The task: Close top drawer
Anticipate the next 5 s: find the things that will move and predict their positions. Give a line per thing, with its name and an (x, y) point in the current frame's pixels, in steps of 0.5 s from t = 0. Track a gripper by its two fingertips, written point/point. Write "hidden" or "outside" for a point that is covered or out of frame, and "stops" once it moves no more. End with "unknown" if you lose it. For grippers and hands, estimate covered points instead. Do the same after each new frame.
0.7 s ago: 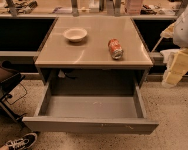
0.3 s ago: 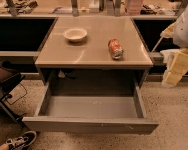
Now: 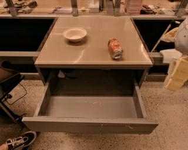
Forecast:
robot gripper with yellow fingers: (161, 39)/(167, 91) (150, 56)/(147, 116) (140, 79)/(134, 133) (131, 105)/(124, 146) (128, 114)/(121, 149) (128, 114)/(121, 149) (137, 114)/(129, 149) (149, 113)/(141, 149) (162, 113)/(153, 149) (143, 139)/(139, 149) (129, 138)/(127, 149)

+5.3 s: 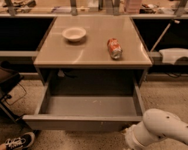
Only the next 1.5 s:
gray top drawer: (91, 100) (92, 90) (92, 79) (93, 72)
robot gripper with yellow fingers: (122, 132)/(121, 149) (122, 120)/(120, 148) (122, 104)/(116, 132) (122, 92)/(113, 118)

